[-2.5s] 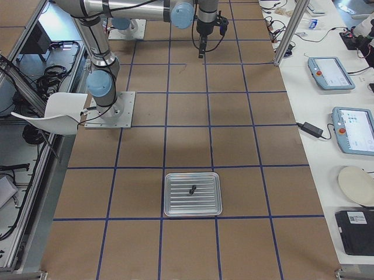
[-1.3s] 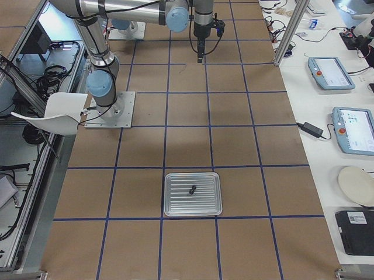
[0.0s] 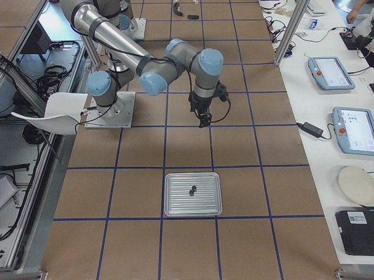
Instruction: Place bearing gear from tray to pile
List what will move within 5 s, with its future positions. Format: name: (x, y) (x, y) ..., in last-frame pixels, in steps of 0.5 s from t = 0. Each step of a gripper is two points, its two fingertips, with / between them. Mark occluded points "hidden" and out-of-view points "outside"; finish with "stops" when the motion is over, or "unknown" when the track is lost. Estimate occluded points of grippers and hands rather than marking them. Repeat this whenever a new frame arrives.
small black bearing gear: (191, 192) hidden hidden hidden hidden hidden hidden hidden hidden hidden (209, 82)
robot's left gripper: outside/(196, 1) outside/(196, 0) outside outside outside outside stops
robot's right gripper: (193, 113)/(201, 128) (188, 167)/(200, 181) (184, 187)/(195, 199) (184, 190)/(193, 198) (186, 190)/(193, 197) (187, 190)/(193, 196) (187, 190)/(193, 196) (188, 192)/(191, 195) (191, 175)/(194, 179) (208, 119)/(210, 123) (208, 77)/(209, 80)

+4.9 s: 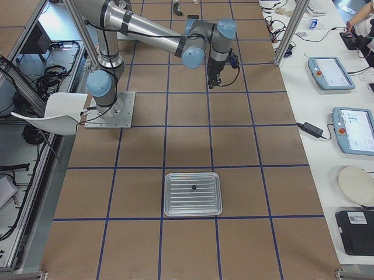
small black bearing gear: (210, 87) (204, 68) (199, 55) (198, 57) stops
robot's left gripper: outside outside outside/(196, 1) outside/(197, 7) (200, 10)/(199, 17) (202, 27)/(200, 34) (202, 39)/(200, 48) (201, 47)/(199, 55) (201, 52)/(198, 59) (199, 55)/(198, 60) (199, 56)/(198, 59)
robot's right gripper: (210, 87)/(211, 90) (203, 59)/(203, 62) (198, 52)/(198, 55) (197, 52)/(197, 58) (206, 59)/(209, 70) (208, 91)/(214, 104) (199, 140)/(204, 157) (195, 176)/(199, 194) (192, 180)/(195, 196) (192, 183)/(194, 194) (192, 187)/(193, 191)

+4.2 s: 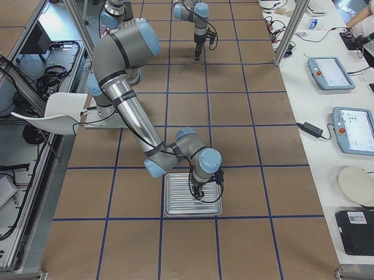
small black bearing gear: hidden hidden hidden hidden hidden (193, 81) (190, 66) (187, 56) stops
robot's left gripper: (200, 53)/(198, 59) (199, 55)/(197, 60) (199, 56)/(198, 58) (205, 41)/(204, 44) (210, 16)/(209, 18) (204, 5)/(204, 6) (197, 3)/(197, 4) (194, 7)/(194, 8) (192, 10)/(192, 12) (195, 3)/(194, 8) outside/(205, 6)
robot's right gripper: (192, 181)/(195, 196) (192, 185)/(194, 193) (192, 186)/(193, 191) (193, 170)/(194, 174) (198, 117)/(198, 120) (193, 78)/(193, 81) (187, 60)/(187, 62) (187, 54)/(187, 57) (191, 50)/(190, 57) (197, 51)/(199, 62) (202, 54)/(205, 65)

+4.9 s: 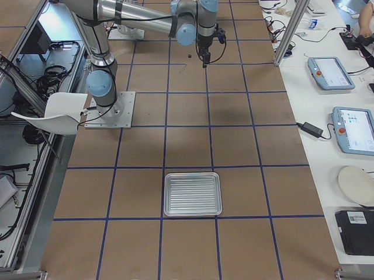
robot's left gripper: outside/(202, 5) (209, 9)/(208, 16) (205, 25)/(203, 32) (198, 38)/(196, 45) (193, 46)/(191, 53) (190, 49)/(188, 56) (190, 53)/(188, 57) (190, 54)/(189, 57) (192, 51)/(191, 53) (201, 30)/(200, 32) (201, 9)/(201, 11)
robot's right gripper: (201, 56)/(204, 67) (203, 42)/(204, 54) (203, 39)/(201, 50) (200, 38)/(199, 49) stops

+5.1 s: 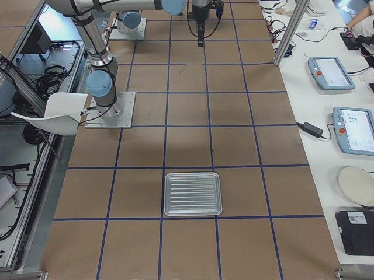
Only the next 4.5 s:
robot's left gripper: (200, 6)/(199, 7) (193, 3)/(193, 4) (192, 6)/(191, 7) (191, 7)/(191, 9) (191, 8)/(190, 9) (194, 4)/(192, 8) outside outside outside/(201, 1) outside/(196, 2)

